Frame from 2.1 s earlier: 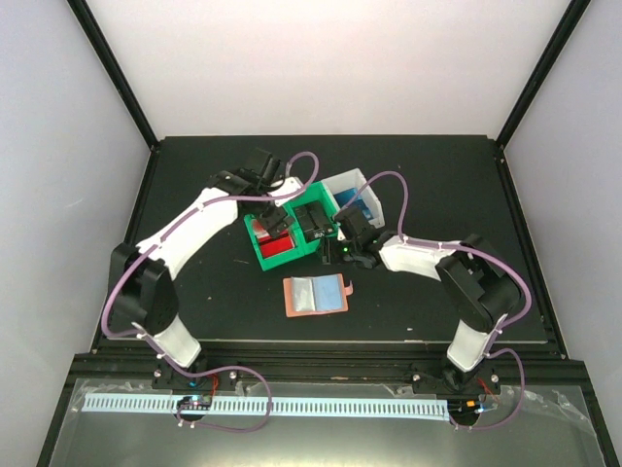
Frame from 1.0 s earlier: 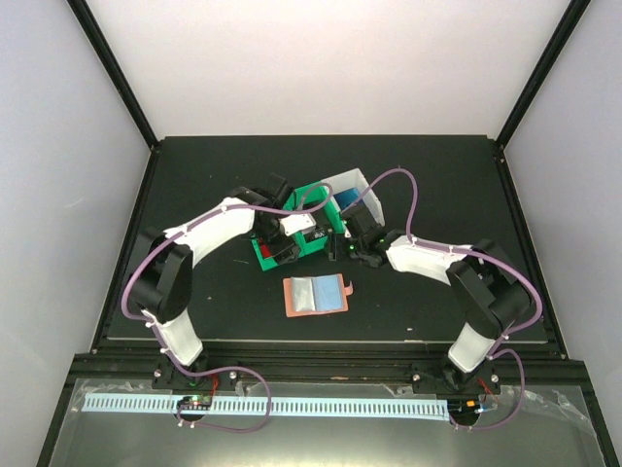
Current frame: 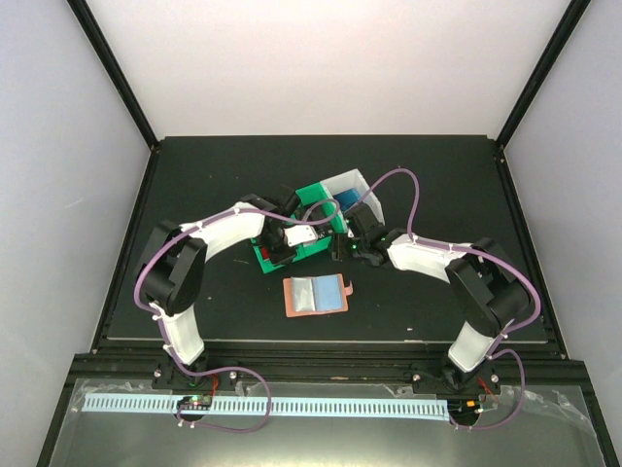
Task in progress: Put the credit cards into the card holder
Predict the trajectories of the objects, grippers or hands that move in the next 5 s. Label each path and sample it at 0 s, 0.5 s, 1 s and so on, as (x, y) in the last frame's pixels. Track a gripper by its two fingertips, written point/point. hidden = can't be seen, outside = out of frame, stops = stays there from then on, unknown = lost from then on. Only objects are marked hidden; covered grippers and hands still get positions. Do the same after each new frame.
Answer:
red and white credit card: hidden hidden hidden (272, 246) (276, 234) (301, 240) (306, 258) (304, 258) (304, 266) (306, 270) (305, 272)
robot's left gripper: (285, 256)/(289, 263) (282, 257)/(286, 266) (282, 261)/(285, 267) (284, 259)/(284, 260) (284, 236)/(284, 237) (301, 226)/(302, 226) (301, 252)/(301, 252) (298, 254)/(298, 254) (298, 263)/(298, 262) (295, 272)/(296, 270) (295, 273)/(295, 273)
robot's right gripper: (330, 246)/(350, 247) (331, 247)/(350, 247) (331, 247)/(351, 248) (332, 248)/(351, 247) (326, 237)/(347, 236) (311, 231)/(323, 232) (322, 267)/(324, 269) (315, 268)/(317, 271) (308, 267)/(308, 267) stops

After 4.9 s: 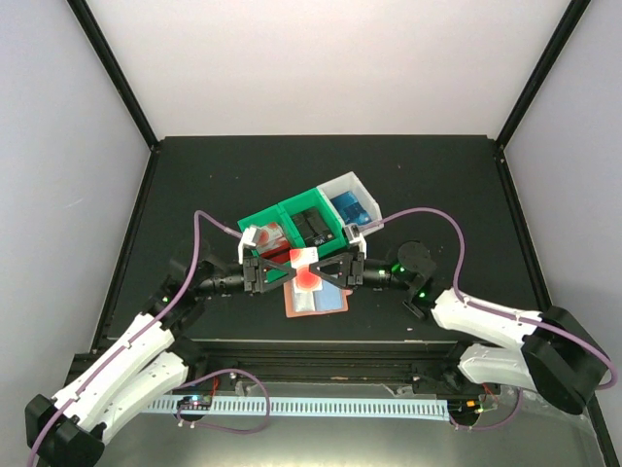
red and white credit card: (306, 270) (300, 288) (302, 293) (304, 296) (308, 296) (312, 295) (315, 295) (320, 295) (323, 296) stops
robot's left gripper: (295, 273)/(296, 273) (290, 289)/(290, 288) (295, 293)/(295, 293) (301, 298)/(301, 297) (303, 299)/(304, 298) (308, 295)/(308, 295) (310, 293)/(310, 292) (315, 297)/(315, 297) (320, 300)/(322, 298) (315, 302)/(324, 299) (313, 302)/(316, 301)
robot's right gripper: (310, 268)/(310, 268) (321, 284)/(334, 287) (335, 298)/(354, 296) (339, 296)/(352, 294) (339, 296)/(349, 295) (339, 296)/(349, 295) (339, 296)/(349, 295) (337, 302)/(350, 301) (330, 303)/(346, 303) (330, 298)/(347, 298) (334, 296)/(348, 296)

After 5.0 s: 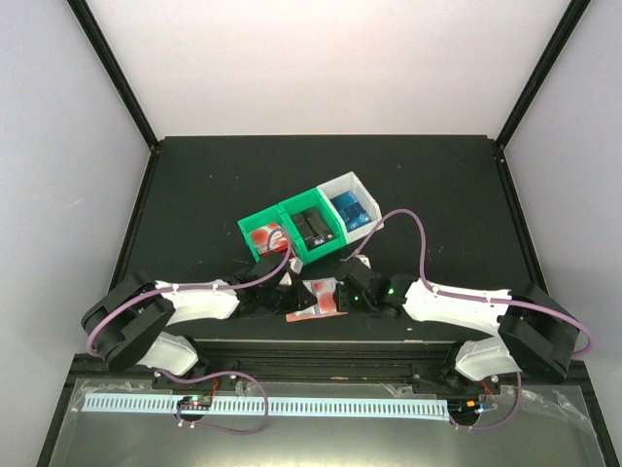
robot's left gripper: (312, 302)/(316, 301) (316, 301)/(318, 301) (316, 301)/(317, 301) (317, 301)/(318, 301) (318, 301)/(318, 300) (316, 300)/(317, 300) (297, 292)/(308, 292) (266, 271)/(281, 269) (252, 262)/(278, 263) (265, 238)/(292, 255) (267, 238)/(284, 252)
robot's right gripper: (334, 296)/(349, 296) (331, 298)/(344, 297) (325, 301)/(339, 300) (325, 299)/(340, 298) (324, 302)/(339, 301) (322, 301)/(328, 300) (329, 297)/(329, 297) (312, 296)/(325, 292) (302, 302)/(315, 298) (332, 270)/(347, 271) (336, 271)/(351, 272)

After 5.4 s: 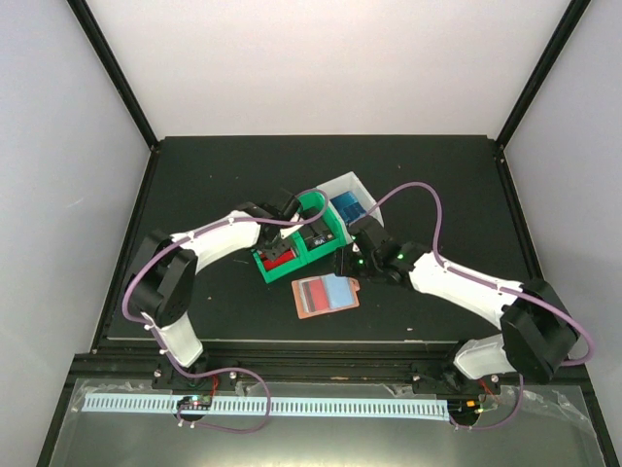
robot's left gripper: (264, 237)/(276, 251) (261, 228)/(273, 243) (260, 228)/(270, 240) (259, 227)/(267, 237) (256, 225)/(264, 235) (256, 219)/(265, 230) (253, 215)/(268, 235) (251, 208)/(262, 223) (250, 198)/(258, 209) (253, 202)/(264, 219) (254, 204)/(262, 222)
robot's right gripper: (331, 262)/(346, 264) (327, 260)/(343, 262) (325, 255)/(344, 265) (322, 244)/(341, 256) (326, 246)/(345, 257) stops

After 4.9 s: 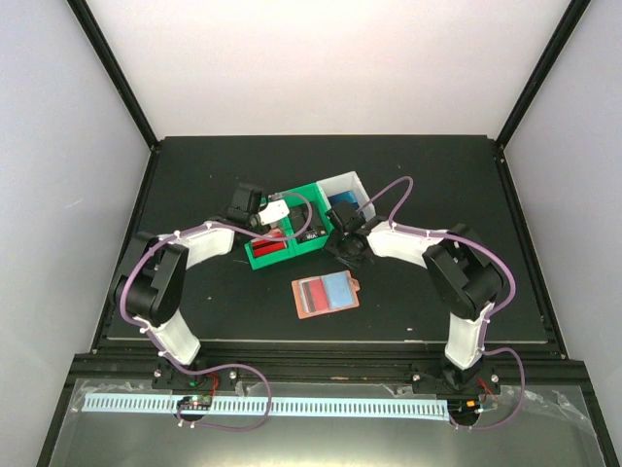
green and white three-compartment bin: (305, 218) (305, 217) (304, 215) (304, 212) (303, 210) (303, 210) (303, 210) (303, 210) (298, 217) (291, 224) (290, 225)
robot's left gripper: (253, 203)/(262, 221) (258, 211)/(265, 230) (262, 211)/(267, 228) (261, 204)/(265, 217) (253, 182)/(266, 202) (226, 160)/(254, 174) (245, 171)/(269, 181) (249, 190)/(269, 198) (240, 223)/(256, 226) (227, 242)/(244, 242) (222, 234)/(248, 232)
robot's right gripper: (329, 248)/(346, 258) (329, 247)/(345, 256) (329, 244)/(344, 253) (330, 242)/(345, 252) (324, 234)/(341, 244) (320, 232)/(339, 243) (325, 239)/(345, 248) (323, 230)/(343, 235) (321, 225)/(342, 227) (316, 216)/(338, 219) (304, 245)/(329, 248)

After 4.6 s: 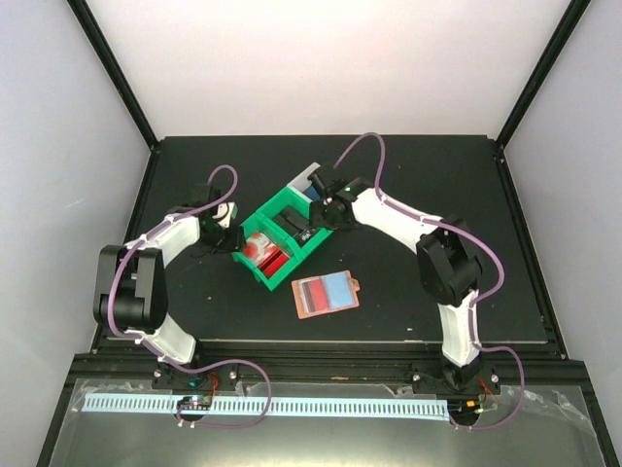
robot's left gripper: (227, 247)/(246, 245) (232, 228)/(258, 229) (261, 253)/(284, 264) (258, 254)/(284, 268) (264, 252)/(288, 266) (268, 252)/(291, 266) (266, 254)/(287, 271) (267, 254)/(282, 264) (261, 255)/(276, 264) (268, 255)/(280, 263) (271, 256)/(278, 259)
robot's right gripper: (314, 222)/(337, 224) (306, 239)/(329, 245) (309, 235)/(325, 243) (311, 238)/(318, 243) stops

